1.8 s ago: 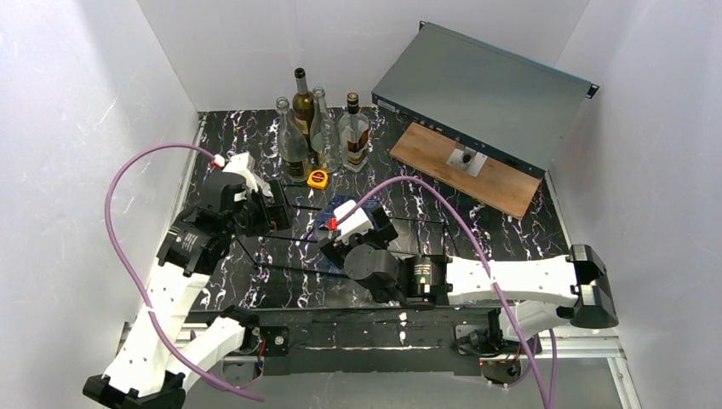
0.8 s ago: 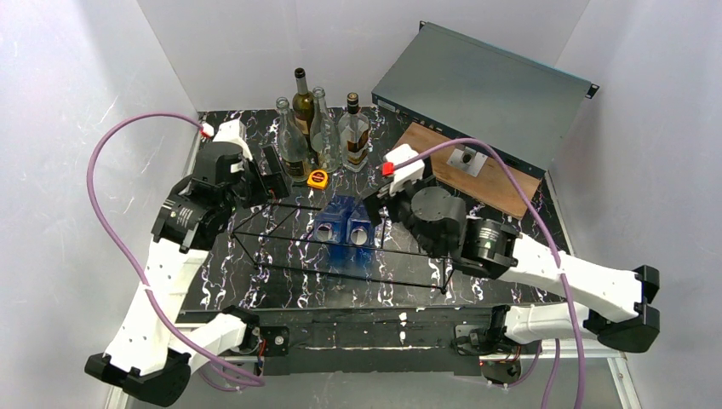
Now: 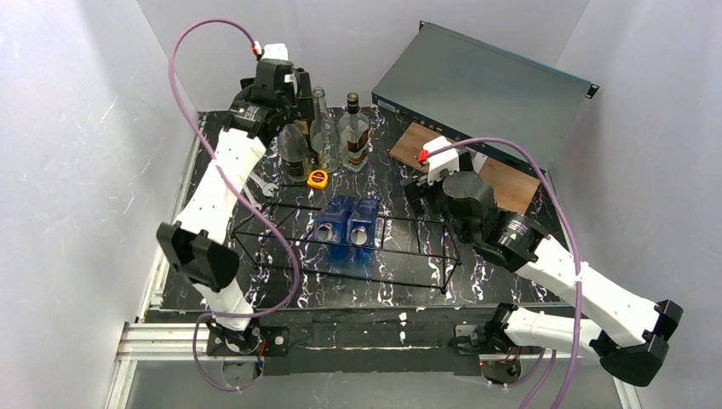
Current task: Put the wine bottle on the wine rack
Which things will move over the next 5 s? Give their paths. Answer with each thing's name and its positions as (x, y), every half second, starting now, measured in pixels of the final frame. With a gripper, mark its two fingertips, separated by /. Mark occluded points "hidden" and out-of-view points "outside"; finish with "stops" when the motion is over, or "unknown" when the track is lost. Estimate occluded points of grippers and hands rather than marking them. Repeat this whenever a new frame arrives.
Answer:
clear round bottle with label: (292, 145) (292, 145) (292, 145) (292, 151) (291, 158) (290, 165) (298, 174) (302, 183) (302, 190) (301, 196) (302, 202)
robot's left gripper: (247, 139)/(280, 138) (244, 136)/(273, 135) (252, 143)/(271, 141) (261, 144)/(269, 144) (256, 135)/(264, 135) (251, 134)/(260, 133) (258, 162)/(266, 160) (264, 170)/(272, 168) (272, 178)/(281, 178) (271, 191)/(280, 191) (269, 205)/(278, 205)
robot's right gripper: (412, 188)/(448, 169) (408, 192)/(443, 172) (412, 193)/(448, 176) (424, 191)/(462, 176) (418, 192)/(456, 178) (413, 188)/(451, 178) (413, 186)/(452, 179) (418, 191)/(455, 188) (417, 194)/(454, 190) (408, 196)/(445, 190) (402, 196)/(438, 190)

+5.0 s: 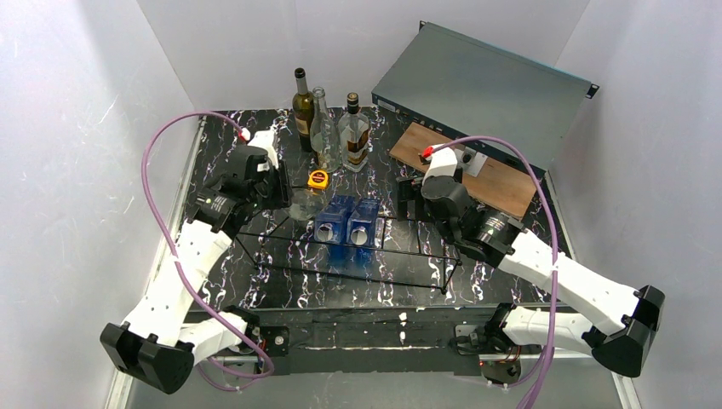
robot's left gripper: (268, 212)/(277, 212) (273, 230)/(281, 229) (280, 233)/(285, 232) (271, 233)/(288, 230) (253, 223)/(284, 220) (232, 226)/(269, 223) (224, 236)/(262, 231) stops
robot's right gripper: (398, 197)/(435, 190) (396, 197)/(432, 190) (393, 198)/(429, 191) (389, 196)/(424, 188) (351, 163)/(385, 152) (311, 118)/(345, 107) (302, 111)/(334, 101) (301, 105)/(329, 97) (302, 99)/(322, 93) (307, 97)/(319, 93) (303, 100)/(315, 95)

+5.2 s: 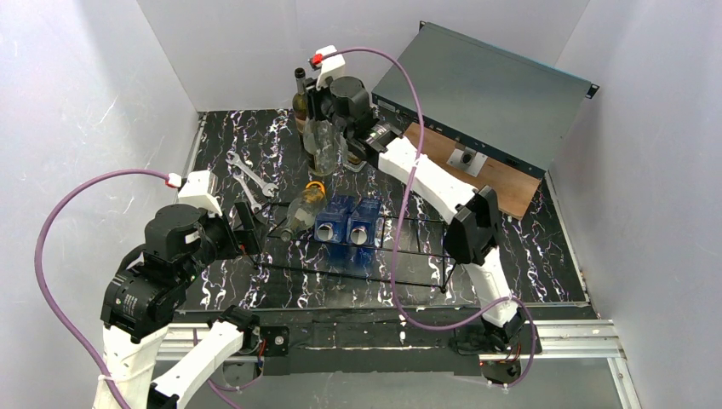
clear glass wine bottle: (320, 138) (335, 136) (367, 148) (393, 162) (396, 173) (399, 185) (400, 197) (400, 202) (402, 203) (403, 206) (404, 209)
robot's left gripper: (221, 238)/(260, 233) (223, 237)/(261, 232) (229, 233)/(267, 228) (234, 228)/(271, 222) (234, 227)/(272, 222) (238, 228)/(274, 222) (241, 227)/(277, 222) stops
robot's right gripper: (304, 93)/(317, 87) (320, 87)/(334, 82) (357, 94)/(372, 88) (380, 118)/(396, 111) (380, 149)/(394, 142) (388, 150)/(402, 144) (392, 165)/(406, 159) (396, 171)/(409, 165) (399, 182)/(412, 174) (402, 190)/(415, 181) (406, 198)/(417, 189)

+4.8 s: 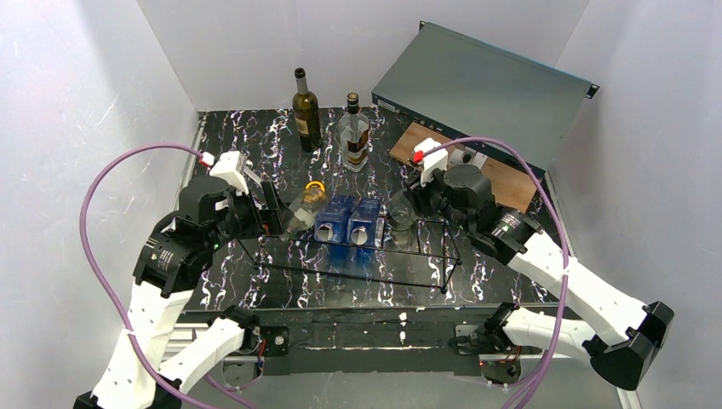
robot's right gripper: (404, 192)/(416, 184) (406, 200)/(418, 190) (399, 214)/(412, 200) (394, 223)/(407, 207) (386, 240)/(400, 220) (386, 250)/(399, 229) (383, 249)/(399, 229) (380, 231)/(403, 211) (361, 172)/(392, 159) (331, 128)/(365, 118) (317, 111)/(351, 99)

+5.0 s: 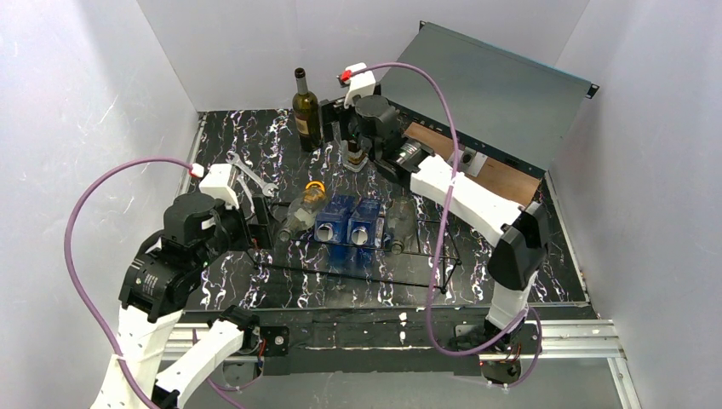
square bottle with black and gold label: (353, 137) (353, 137) (353, 137) (352, 137) (353, 137) (374, 153) (418, 176) (431, 201) (431, 211) (432, 217) (432, 223)
robot's left gripper: (234, 233)/(271, 231) (232, 233)/(269, 232) (231, 231)/(269, 229) (230, 232)/(268, 230) (231, 232)/(269, 229) (234, 232)/(271, 229) (238, 230)/(275, 226) (245, 227)/(281, 223) (249, 228)/(285, 223) stops
robot's right gripper: (322, 117)/(356, 106) (318, 103)/(351, 89) (333, 106)/(363, 92) (339, 104)/(350, 100) (339, 110)/(349, 104) (348, 117)/(358, 110) (378, 124)/(390, 118) (412, 155)/(424, 147) (422, 181)/(433, 174) (425, 186)/(436, 179) (423, 197)/(434, 189)

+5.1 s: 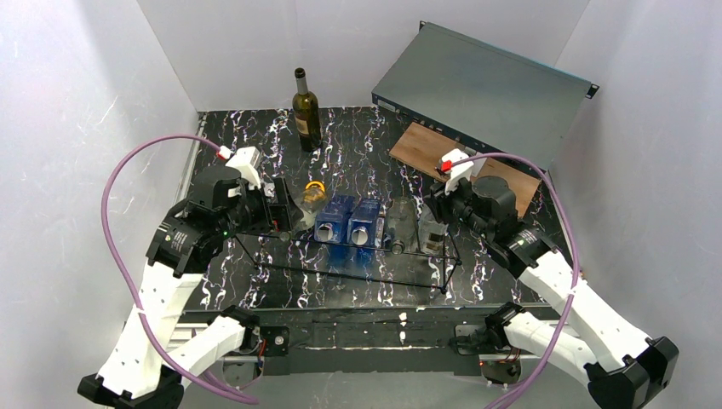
square bottle with black and gold label: (432, 224) (431, 208) (433, 208) (431, 214) (431, 216) (431, 219) (432, 223) (432, 227) stops
robot's right gripper: (425, 198)/(435, 191) (420, 180)/(431, 173) (423, 182)/(434, 175) (422, 200)/(442, 189) (419, 203)/(435, 194) (420, 209)/(434, 201) (423, 215)/(437, 207) (411, 230)/(430, 219) (410, 233)/(432, 223) (414, 227)/(440, 221) (415, 225)/(441, 220)

